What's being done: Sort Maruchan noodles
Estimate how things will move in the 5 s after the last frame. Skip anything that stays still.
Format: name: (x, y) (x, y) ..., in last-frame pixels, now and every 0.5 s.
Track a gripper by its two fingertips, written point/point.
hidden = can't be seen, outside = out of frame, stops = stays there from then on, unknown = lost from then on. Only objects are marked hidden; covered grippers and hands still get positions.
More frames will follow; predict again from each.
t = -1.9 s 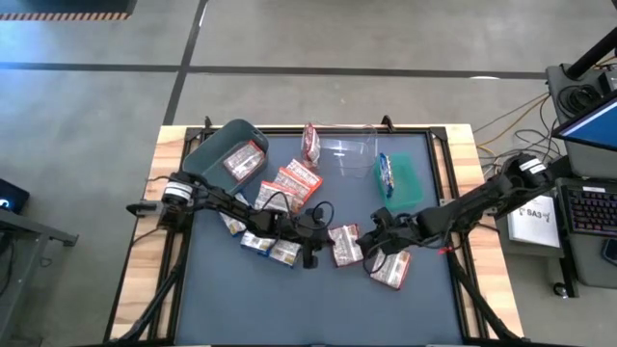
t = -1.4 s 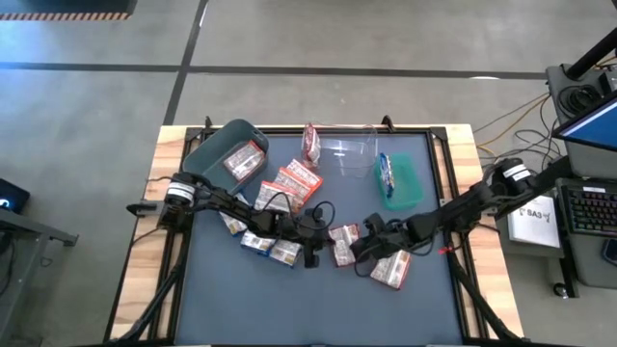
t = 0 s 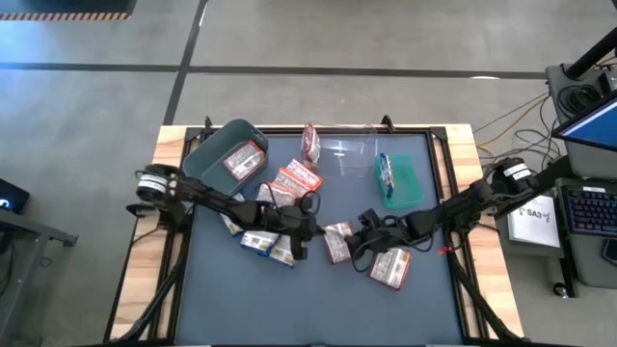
dark red noodle packet: (338, 243) (337, 212) (336, 181) (336, 156) (337, 155) (338, 154) (341, 154) (348, 155) stops
robot's left gripper: (325, 234)/(325, 234) (310, 210)/(310, 210) (292, 191)/(293, 202) (292, 176)/(295, 194) (288, 160)/(292, 176) (286, 157)/(291, 172) (275, 151)/(281, 167) (269, 151)/(275, 167) (269, 154)/(275, 170) (271, 158)/(276, 174) (285, 181)/(288, 195)
robot's right gripper: (345, 240)/(346, 240) (337, 224)/(337, 224) (342, 192)/(343, 191) (346, 150)/(347, 150) (356, 140)/(357, 139) (343, 142)/(343, 141) (339, 147)/(341, 146) (332, 150)/(336, 146) (337, 144)/(337, 143) (319, 166)/(319, 165) (328, 193)/(328, 193)

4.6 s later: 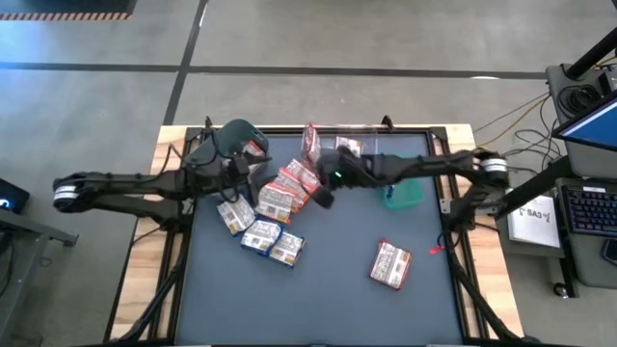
robot's left gripper: (273, 160)/(278, 175) (286, 183)/(289, 197) (282, 195)/(281, 210) (284, 191)/(282, 204) (283, 193)/(282, 205) (282, 196)/(282, 201) (280, 196)/(280, 196) (281, 196)/(281, 196) (283, 196)/(283, 200) (286, 186)/(284, 200) (285, 193)/(284, 204)
robot's right gripper: (316, 175)/(316, 175) (332, 194)/(332, 194) (337, 196)/(337, 196) (345, 194)/(345, 194) stops

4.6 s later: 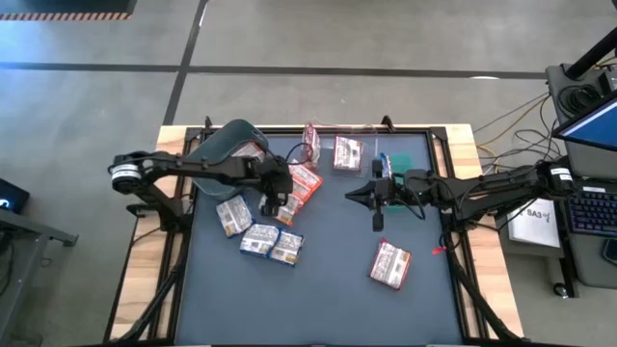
orange noodle packet: (281, 205) (281, 206) (282, 208) (284, 208) (287, 208) (291, 208) (293, 209) (293, 211) (293, 211) (295, 211) (303, 213)
robot's left gripper: (286, 187)/(284, 201) (285, 194)/(283, 203) (282, 198)/(282, 198) (284, 201)/(284, 201) (284, 202)/(284, 202) (290, 194)/(290, 202) (296, 191)/(294, 204) (296, 201)/(294, 209) (293, 204)/(293, 204) stops

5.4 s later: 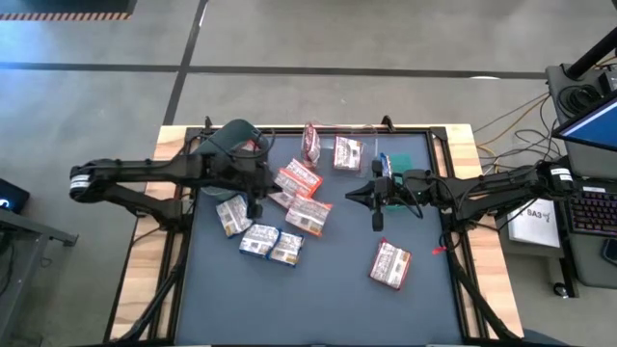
orange noodle packet: (308, 215) (308, 215) (308, 215) (308, 216) (304, 218) (302, 217) (299, 214) (297, 213) (298, 210) (290, 195) (252, 152)
robot's left gripper: (282, 191)/(282, 191) (285, 202)/(285, 202) (290, 209)/(290, 209) (290, 211)/(290, 211) (290, 210)/(290, 210) (291, 203)/(291, 203) (284, 200)/(284, 213) (289, 203)/(289, 218) (294, 208)/(294, 214) (287, 195)/(287, 201) (236, 148)/(240, 154)
robot's right gripper: (345, 196)/(345, 196) (339, 204)/(339, 204) (327, 209)/(330, 206) (323, 212)/(334, 201) (311, 218)/(318, 210) (314, 215)/(315, 213) (314, 214)/(315, 211) (310, 215)/(311, 212) (310, 216)/(312, 210) (316, 214)/(320, 200) (330, 201)/(336, 186)

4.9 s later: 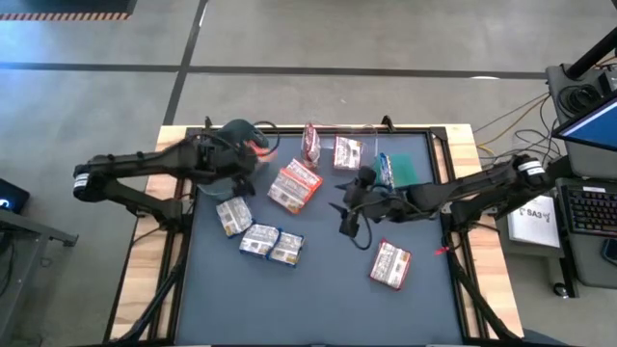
orange noodle packet: (252, 152) hidden hidden (238, 160) (239, 161) (238, 161) (237, 161) (239, 164) stops
robot's left gripper: (246, 155)/(249, 161) (230, 144)/(234, 150) (235, 148)/(239, 154) (237, 149)/(241, 157) (235, 146)/(243, 160) (231, 147)/(238, 162) (227, 146)/(235, 161) (231, 135)/(241, 150) (242, 153)/(246, 163) (241, 163)/(241, 163) (248, 148)/(248, 148)

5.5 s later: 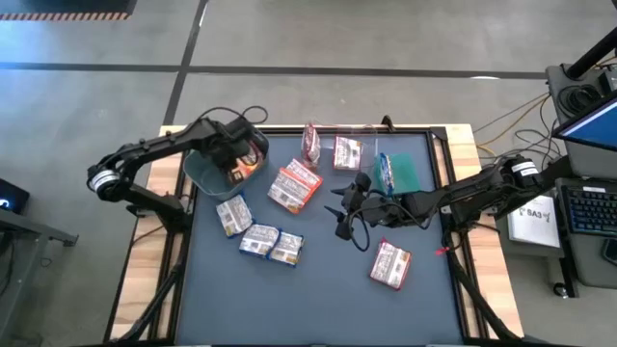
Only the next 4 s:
robot's left gripper: (230, 169)/(230, 169) (225, 176)/(225, 176) (229, 167)/(229, 167) (233, 170)/(233, 170) (236, 173)/(236, 173) (233, 174)/(233, 174) (240, 167)/(240, 167) (249, 161)/(249, 161) (269, 158)/(269, 158)
robot's right gripper: (325, 206)/(331, 192) (325, 206)/(331, 192) (325, 206)/(331, 192) (325, 206)/(331, 192) (325, 206)/(331, 192) (325, 206)/(331, 193) (325, 206)/(331, 193) (323, 207)/(329, 194) (333, 219)/(341, 209)

